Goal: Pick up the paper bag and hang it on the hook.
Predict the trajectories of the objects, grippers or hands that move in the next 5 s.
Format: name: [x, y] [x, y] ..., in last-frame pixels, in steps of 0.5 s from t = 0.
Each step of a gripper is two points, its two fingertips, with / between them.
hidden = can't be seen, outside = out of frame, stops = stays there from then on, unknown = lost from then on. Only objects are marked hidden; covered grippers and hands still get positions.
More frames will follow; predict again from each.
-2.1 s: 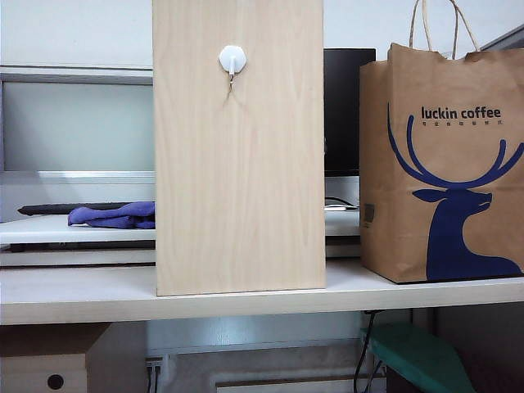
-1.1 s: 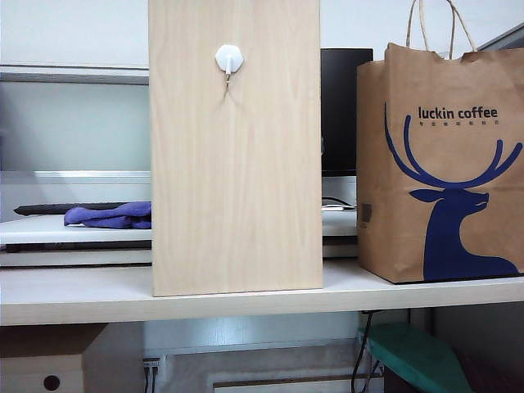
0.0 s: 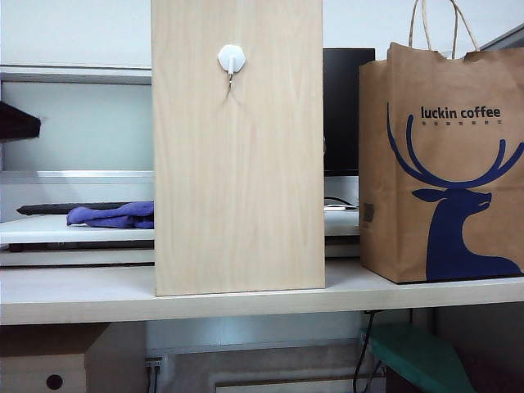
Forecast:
brown paper bag: [446, 161] [446, 161] [447, 148] [468, 124] [382, 172] [293, 226] [283, 242] [271, 255] [253, 264] [239, 282] [276, 287]
robot's left gripper: [35, 133]/[35, 133] [23, 139]/[23, 139] [11, 143]/[11, 143] outside outside stops
robot's right gripper: outside outside/[471, 4] [431, 29]/[433, 29] outside outside [234, 23]/[235, 24] [231, 77]/[232, 77] [240, 97]/[241, 97] [218, 97]/[219, 97] [204, 141]/[205, 141] [182, 168]/[228, 175]

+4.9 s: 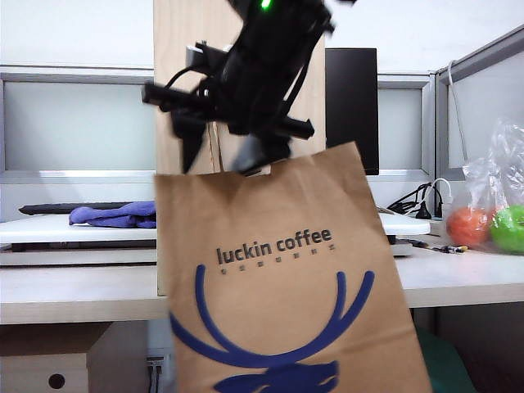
brown paper bag: [287, 287] [217, 288] stops
robot's right gripper: [188, 174]/[233, 180] [218, 49]/[265, 62] outside outside outside outside outside outside outside stops

